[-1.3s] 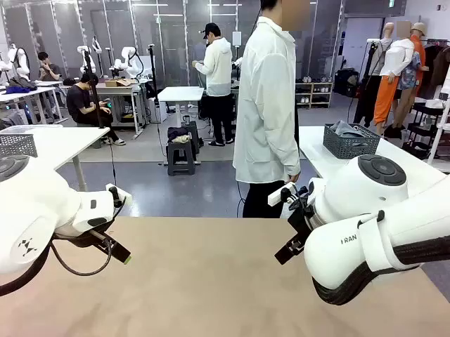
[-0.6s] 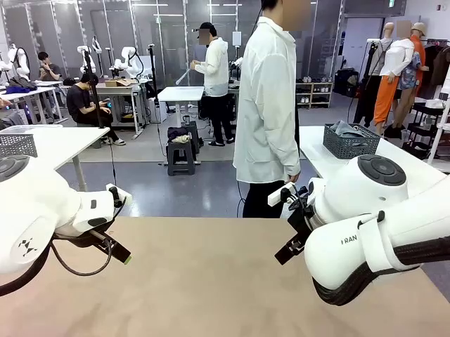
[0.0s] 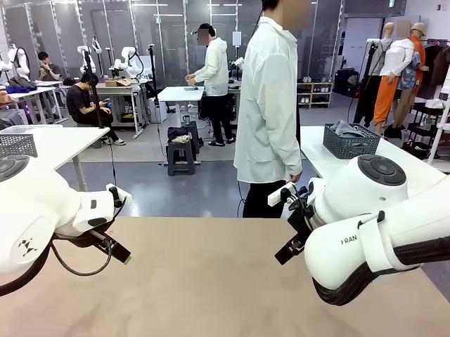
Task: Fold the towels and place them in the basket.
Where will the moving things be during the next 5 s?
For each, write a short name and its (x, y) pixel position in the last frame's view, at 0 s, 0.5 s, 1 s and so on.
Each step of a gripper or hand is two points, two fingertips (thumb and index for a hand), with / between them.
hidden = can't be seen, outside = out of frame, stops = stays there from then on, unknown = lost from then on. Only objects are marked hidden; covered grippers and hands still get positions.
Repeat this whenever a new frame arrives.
dark gray plastic basket: (351, 141) (351, 141) (351, 141) (351, 141) (351, 141) (351, 141) (351, 141) (351, 141) (351, 141) (345, 140) (336, 132)
blue-gray towel: (348, 134) (348, 134) (348, 134) (348, 134) (348, 134) (348, 134) (348, 134) (348, 134) (348, 134) (343, 134) (334, 128)
hand on the left: (297, 180)/(292, 184) (298, 181)/(292, 184) (298, 181)/(291, 184) (299, 181)/(291, 184) (299, 182)/(291, 185) (300, 182)/(292, 186) (304, 183)/(296, 187) (319, 171)/(313, 175) (350, 143)/(348, 151) (356, 135)/(354, 144) (346, 128)/(344, 137)
robot's left gripper: (126, 260)/(104, 245) (127, 257)/(105, 242) (104, 215)/(88, 199) (44, 158)/(36, 140) outside outside outside outside outside outside outside
robot's right gripper: (304, 242)/(280, 260) (305, 240)/(281, 259) (330, 212)/(312, 232) (403, 149)/(391, 173) (446, 121)/(446, 150) outside outside outside outside outside outside

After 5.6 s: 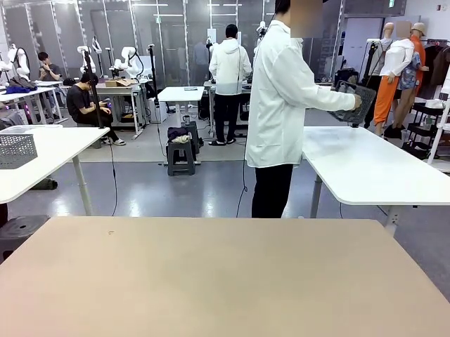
green towel: (348, 103) (336, 112) (331, 119) (326, 126) stops
dark gray plastic basket: (352, 103) (357, 93) (353, 100) (349, 107) (367, 125) (391, 145) (416, 166) (420, 170) stops
blue-gray towel: (344, 106) (329, 131) stops
hand on the left: (359, 98)/(358, 107) (363, 88)/(366, 94) (358, 93)/(361, 100) (353, 98)/(356, 106) (326, 124)/(327, 132) (293, 155)/(291, 162) (260, 186)/(256, 193) (287, 184)/(281, 190) (319, 175)/(311, 181) (323, 151)/(318, 161) (320, 148)/(315, 158)
hand on the right: outside (334, 85)/(338, 84) (334, 89)/(339, 89) (333, 93)/(339, 94) (351, 108)/(358, 110) (374, 126)/(381, 128) (396, 144)/(405, 147) (366, 145)/(375, 144) (329, 136)/(335, 136) (335, 110)/(342, 107) (342, 112)/(347, 111)

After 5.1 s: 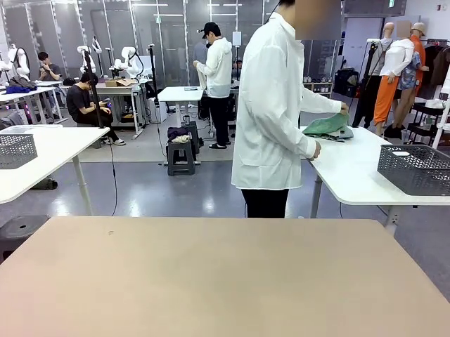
green towel: (326, 124) (326, 119) (312, 140) (282, 159) (209, 188) (206, 225) (204, 262) (202, 290) (200, 280) stops
hand on the left: (320, 147)/(315, 157) (333, 119)/(331, 129) (330, 112)/(333, 121) (278, 137)/(276, 145) (179, 161)/(174, 166) (169, 188)/(165, 195) (160, 215)/(156, 223) (153, 236)/(150, 245) (160, 231)/(157, 239) (166, 209)/(162, 218) (190, 202)/(186, 210)
hand on the right: (343, 113)/(347, 112) (334, 94)/(340, 94) (323, 105)/(329, 107) (297, 123)/(302, 128) (239, 161)/(245, 164) (245, 192)/(251, 197) (252, 223)/(257, 230) (256, 247)/(261, 255) (251, 241)/(257, 246) (255, 209)/(262, 218) (269, 186)/(276, 194)

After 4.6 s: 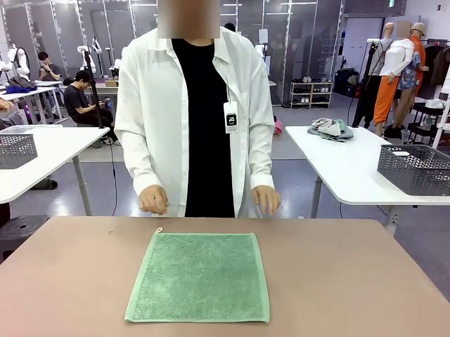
beige towel: (327, 127) (327, 127) (327, 127) (327, 127) hidden hidden hidden hidden (314, 132) (321, 138) (330, 146)
hand on the left: (167, 204)/(163, 213) (196, 202)/(192, 210) (226, 199)/(220, 206) (255, 197)/(249, 202) outside outside outside outside (335, 88)/(335, 97) (340, 103)/(339, 112) (346, 121)/(343, 131)
hand on the right: (256, 203)/(264, 213) (272, 182)/(279, 189) (288, 160)/(295, 166) (304, 139)/(310, 143) outside outside outside outside outside outside outside
robot's left gripper: outside outside outside (14, 136)/(34, 111) (78, 256)/(92, 223) (87, 270)/(94, 240) (88, 271)/(96, 241) (117, 295)/(124, 261) (131, 322)/(139, 287) (139, 331)/(148, 295) (130, 332)/(141, 296)
robot's right gripper: outside outside outside (368, 129)/(383, 161) (266, 224)/(264, 258) (256, 234)/(251, 267) (256, 236)/(252, 269) (251, 248)/(246, 284) (260, 280)/(255, 317) (259, 291)/(256, 327) (261, 293)/(261, 330)

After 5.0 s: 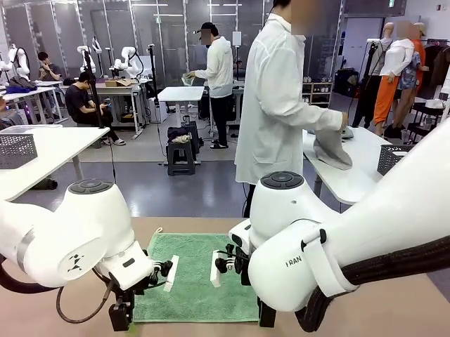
green towel: (200, 278) (200, 278) (200, 278) (200, 278) (200, 278) (199, 278) (198, 279) (198, 279) (198, 279) (199, 274) (200, 266)
beige towel: (330, 146) (334, 149) (338, 151) (339, 153) (336, 152) (334, 152) (335, 153) (335, 154) (335, 154) (334, 150) (332, 144)
hand on the left: (346, 121)/(343, 131) (340, 132)/(337, 141) (334, 143)/(330, 152) (334, 147)/(331, 156) (343, 141)/(341, 149) (352, 138)/(352, 145) (359, 146)/(359, 151) (356, 155)/(359, 160) (341, 149)/(338, 157) (331, 148)/(327, 156) (323, 148)/(318, 157)
robot's left gripper: (130, 332)/(141, 296) (126, 333)/(138, 298) outside/(135, 303) (125, 334)/(134, 308) (127, 331)/(135, 307) (130, 323)/(133, 313) (130, 318)/(131, 315) (130, 319)/(131, 316) (130, 318)/(131, 315) (130, 315)/(131, 312) (136, 282)/(137, 279)
robot's right gripper: (261, 293)/(261, 330) (262, 300)/(264, 336) (263, 303)/outside (262, 307)/(262, 334) (261, 304)/(262, 332) (260, 313)/(261, 325) (259, 314)/(259, 316) (259, 315)/(259, 316) (260, 314)/(260, 317) (257, 308)/(257, 311) (254, 278)/(254, 280)

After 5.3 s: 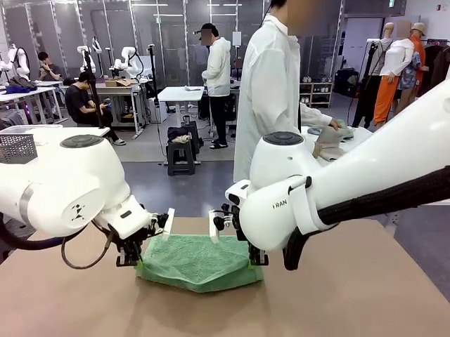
green towel: (200, 263) (200, 256) (200, 253) (200, 253) (202, 249) stops
beige towel: (330, 143) hidden hidden hidden hidden hidden (348, 165) (357, 176) (362, 181) stops
hand on the left: (319, 148)/(314, 157) outside outside outside outside outside outside (378, 184)/(375, 191) (352, 186)/(349, 194) (315, 191)/(309, 197) (308, 193)/(300, 197)
robot's left gripper: (140, 265)/(141, 263) (142, 240)/(143, 238) (147, 235)/(147, 233) (148, 234)/(148, 232) (154, 227)/(154, 225) (157, 231)/(157, 229) (154, 232)/(155, 231) (154, 235)/(154, 229) (154, 231)/(154, 217) (138, 219)/(142, 204) (99, 206)/(109, 191)
robot's right gripper: (251, 263)/(251, 265) (251, 242)/(251, 244) (252, 231)/(253, 233) (250, 232)/(250, 233) (251, 227)/(251, 229) (247, 227)/(247, 228) (249, 230)/(249, 231) (251, 226)/(251, 233) (249, 214)/(248, 231) (255, 207)/(253, 226) (269, 223)/(260, 239)

